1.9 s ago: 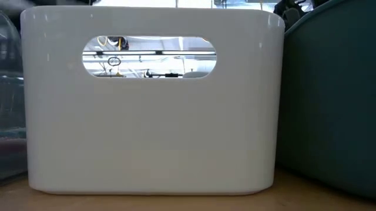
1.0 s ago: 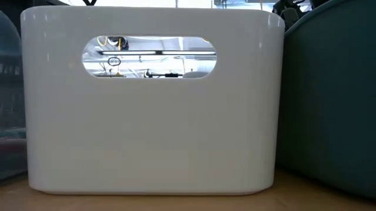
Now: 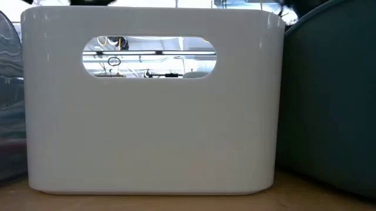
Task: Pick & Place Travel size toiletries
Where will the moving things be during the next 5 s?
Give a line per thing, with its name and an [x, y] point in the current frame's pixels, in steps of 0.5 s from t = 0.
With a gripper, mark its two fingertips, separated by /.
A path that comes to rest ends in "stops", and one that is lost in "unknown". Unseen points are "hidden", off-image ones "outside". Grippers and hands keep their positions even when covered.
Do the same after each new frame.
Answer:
clear plastic toiletry packet: hidden hidden hidden hidden hidden hidden hidden [226, 38] [224, 38] [222, 38] [209, 36]
left gripper: outside [100, 26]/[120, 26] [96, 43]/[132, 42] [96, 43]/[132, 42] [96, 43]/[132, 42] [97, 42]/[133, 41] [110, 41]/[140, 37] [140, 43]/[152, 39] [167, 45]/[180, 39] [175, 48]/[187, 43] [183, 37]/[193, 34]
right gripper: outside outside outside outside outside outside [248, 47]/[256, 47] [229, 35]/[236, 38] [227, 34]/[234, 38] [224, 30]/[235, 43] [230, 29]/[243, 42]

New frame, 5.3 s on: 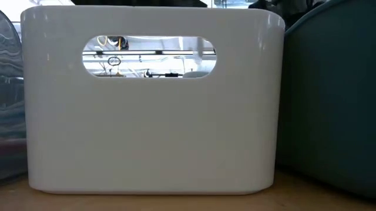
clear plastic toiletry packet: [199, 34] [100, 20] [38, 20] [26, 21] hidden hidden hidden hidden hidden hidden hidden
left gripper: [188, 28]/[197, 26] [91, 11]/[102, 9] [28, 6]/[40, 5] [11, 11]/[35, 9] [10, 18]/[37, 15] [24, 25]/[43, 22] [69, 39]/[86, 36] [111, 88]/[125, 86] [109, 131]/[126, 131] [112, 138]/[122, 138] [112, 117]/[120, 117]

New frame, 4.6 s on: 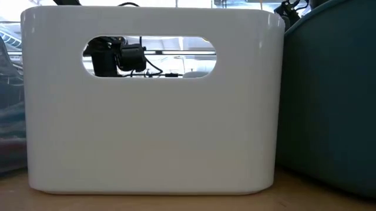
white vanity pack: hidden hidden [143, 32] [134, 22] [153, 41] [153, 41] [157, 39] [163, 48] hidden hidden hidden
left gripper: [112, 138]/[120, 138] [112, 111]/[120, 111] [123, 38]/[132, 32] [125, 49]/[132, 38] [132, 63]/[140, 53] [132, 64]/[141, 53] [130, 64]/[145, 49] [126, 65]/[154, 40] [121, 59]/[152, 39] [109, 87]/[134, 78] [106, 114]/[129, 111]

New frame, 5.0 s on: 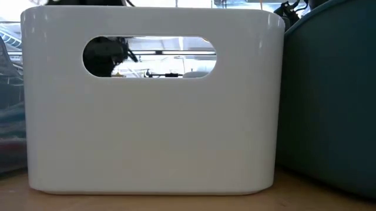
white toiletry packet: hidden hidden hidden hidden hidden [149, 31] [164, 19] hidden hidden hidden hidden
left gripper: [106, 114]/[129, 111] [109, 132]/[129, 132] [115, 138]/[123, 138] [121, 97]/[129, 96] [127, 57]/[136, 55] [137, 26]/[147, 25] [153, 12]/[166, 10] [147, 18]/[173, 15] [115, 32]/[139, 35] [106, 117]/[129, 117] [120, 126]/[140, 124]

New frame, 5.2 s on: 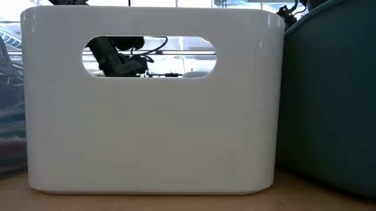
left gripper: [126, 129]/[144, 126] [124, 134]/[139, 133] [121, 140]/[133, 139] [120, 134]/[130, 134] [119, 115]/[127, 115] [126, 85]/[135, 84] [139, 47]/[149, 44] [149, 27]/[158, 22] [153, 37]/[161, 26] [157, 47]/[163, 30] [152, 68]/[160, 51]

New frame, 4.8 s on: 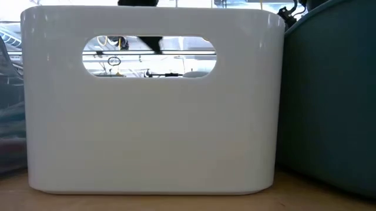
dark toiletry tube: hidden hidden hidden hidden hidden hidden hidden [163, 33] [168, 38] [170, 42] [169, 44]
left gripper: [160, 53]/[164, 32] [140, 91]/[153, 79] [120, 129]/[141, 126] [117, 132]/[138, 129] [120, 138]/[132, 136] [120, 138]/[130, 136] [130, 85]/[139, 71] [146, 49]/[153, 28] [150, 54]/[156, 32] [152, 58]/[158, 35] [149, 61]/[157, 37]
right gripper: outside outside outside outside outside outside outside [201, 3]/[213, 49] [189, 14]/[199, 40] [181, 23]/[189, 37] [179, 29]/[185, 40]

